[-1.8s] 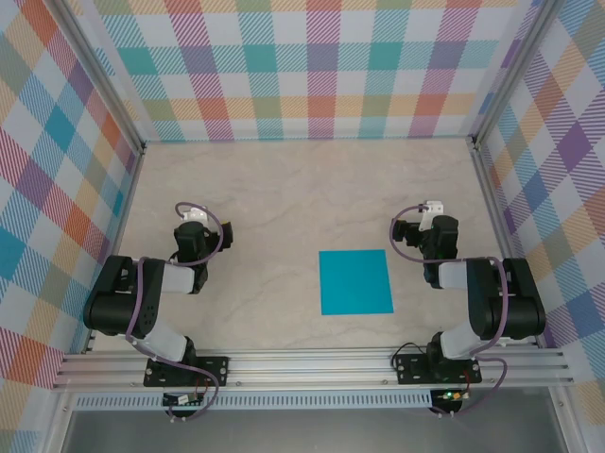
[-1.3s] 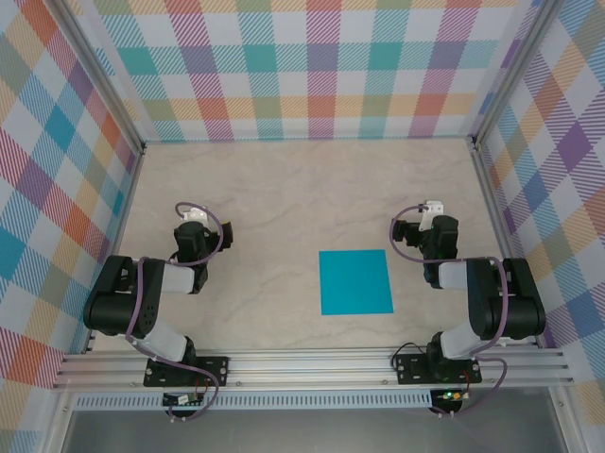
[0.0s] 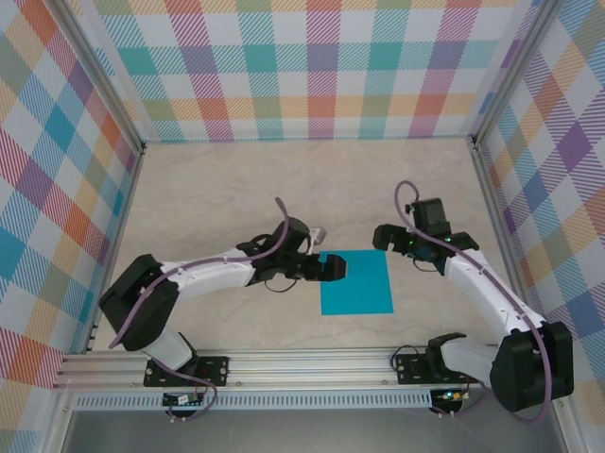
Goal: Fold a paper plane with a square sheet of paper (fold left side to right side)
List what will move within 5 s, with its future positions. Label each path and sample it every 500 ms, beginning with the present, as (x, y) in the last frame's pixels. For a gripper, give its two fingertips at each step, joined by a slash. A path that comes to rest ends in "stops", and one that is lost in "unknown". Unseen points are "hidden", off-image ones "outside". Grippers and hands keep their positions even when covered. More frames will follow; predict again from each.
blue square paper sheet: (355, 281) (355, 281) (355, 281) (354, 281) (347, 280) (344, 275) (340, 255) (337, 236) (333, 217) (325, 224) (317, 231)
robot's left gripper: (319, 272)/(344, 272) (335, 288)/(361, 287) (332, 289)/(359, 288) (333, 290)/(359, 289) (331, 290)/(357, 289) (276, 251)/(298, 240) (279, 228)/(289, 216) (308, 215)/(313, 210) (313, 217)/(313, 217) (302, 226)/(302, 226) (293, 230)/(293, 230)
robot's right gripper: (379, 237)/(411, 244) (367, 270)/(400, 273) (358, 279)/(391, 283) (355, 279)/(384, 282) (354, 279)/(368, 281) (351, 272)/(354, 273) (353, 225)/(354, 226) (348, 213)/(349, 214) (349, 214)/(361, 220) (354, 241)/(381, 250) (340, 240)/(346, 244)

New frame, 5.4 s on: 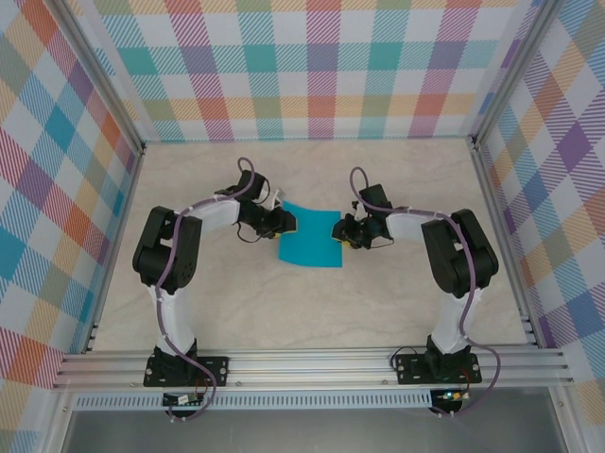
blue square paper sheet: (311, 237) (319, 236) (324, 236) stops
robot's left gripper: (290, 232)/(296, 230) (305, 227)/(316, 221) (315, 231)/(325, 226) (317, 228)/(324, 224) (313, 228)/(323, 223) (308, 234)/(321, 229) (310, 240)/(323, 236) stops
robot's right gripper: (332, 237)/(338, 240) (332, 238)/(338, 241) (332, 234)/(342, 239) (327, 219)/(335, 225) (330, 229)/(330, 229) (339, 236)/(339, 236) (338, 238)/(343, 240) (351, 233)/(362, 237) (358, 248)/(366, 250) stops

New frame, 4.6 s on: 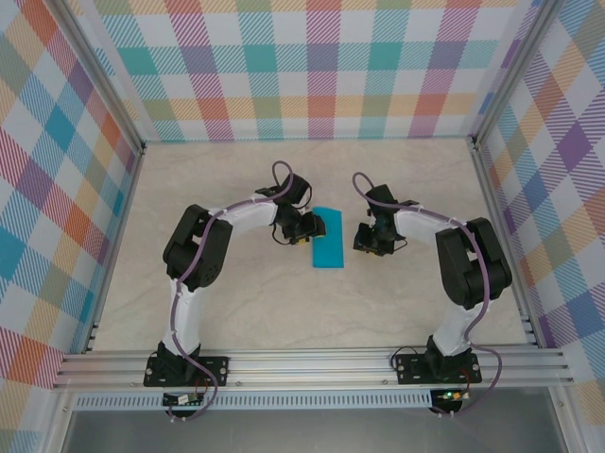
robot's left gripper: (309, 241)/(322, 236) (309, 241)/(323, 237) (309, 241)/(323, 237) (309, 241)/(323, 237) (309, 241)/(323, 237) (308, 239)/(324, 235) (329, 227)/(334, 226) (324, 240)/(328, 238) (315, 240)/(320, 239) (310, 230)/(312, 229) (322, 234)/(324, 233)
robot's right gripper: (358, 249)/(366, 251) (358, 249)/(366, 251) (357, 249)/(363, 251) (341, 240)/(342, 241) (340, 248)/(340, 249) stops

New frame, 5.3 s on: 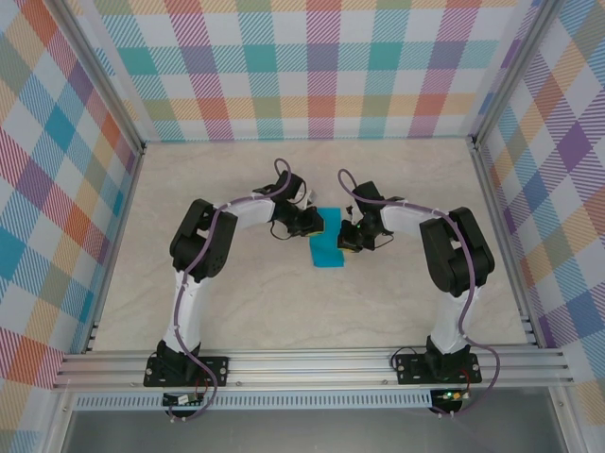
robot's left gripper: (320, 231)/(322, 230) (316, 209)/(319, 207) (312, 201)/(315, 200) (311, 222)/(315, 221) (321, 237)/(325, 236) (322, 237)/(325, 236) (323, 237)/(326, 236) (323, 237)/(327, 236) (319, 254)/(323, 254) (317, 269)/(321, 270) (320, 259)/(324, 260)
robot's right gripper: (341, 248)/(342, 249) (341, 248)/(342, 249) (341, 248)/(342, 249) (340, 248)/(341, 249) (340, 248)/(341, 249) (343, 233)/(344, 233) (331, 228)/(332, 228) stops

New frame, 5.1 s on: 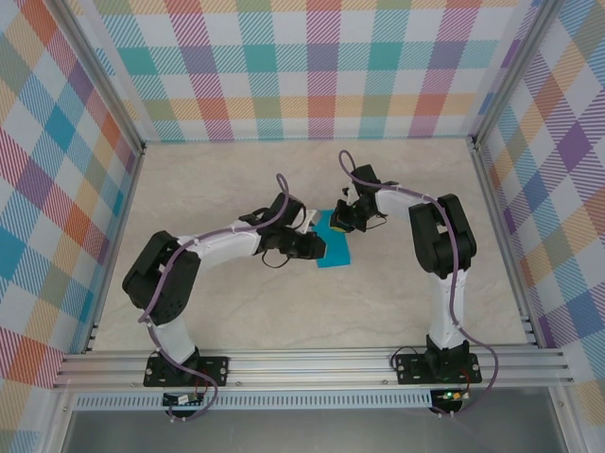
blue square paper sheet: (330, 238) (330, 238) (329, 239) (329, 240) (330, 251) stops
robot's left gripper: (320, 253)/(324, 253) (323, 255)/(326, 255) (322, 264)/(325, 264) (314, 275)/(318, 275) (312, 249)/(317, 249) (321, 230)/(325, 229) (317, 232)/(321, 231) stops
robot's right gripper: (331, 228)/(332, 229) (331, 228)/(332, 229) (331, 229)/(332, 230) (331, 230)/(332, 231) (331, 240)/(333, 241) (342, 239)/(354, 242) (343, 253)/(363, 259) (339, 261)/(354, 267) (336, 265)/(350, 272) (335, 265)/(348, 272) (332, 259)/(345, 267)

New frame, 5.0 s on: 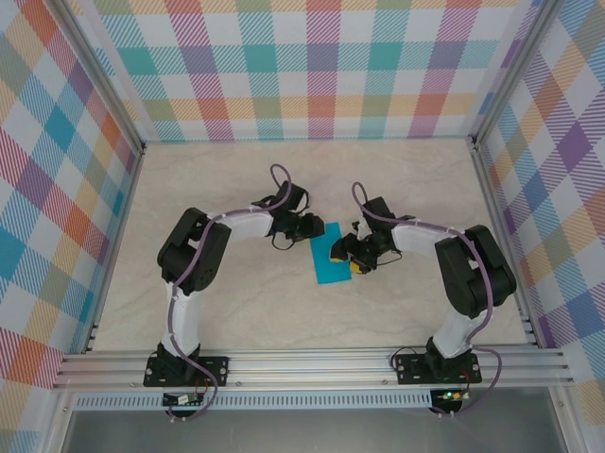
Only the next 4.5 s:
robot's left gripper: (314, 234)/(322, 232) (305, 214)/(318, 212) (317, 264)/(336, 275) (329, 268)/(352, 285) (335, 268)/(344, 275) (334, 272)/(335, 272) (329, 268)/(329, 268) (322, 264)/(322, 264) (317, 261)/(317, 261) (314, 263)/(314, 263)
robot's right gripper: (332, 259)/(345, 267) (329, 248)/(338, 254) (332, 251)/(337, 255) (330, 247)/(336, 251) (331, 248)/(336, 252) (330, 238)/(342, 245) (356, 237)/(365, 241) (345, 272)/(347, 273) (345, 277)/(347, 278) (345, 277)/(347, 278)

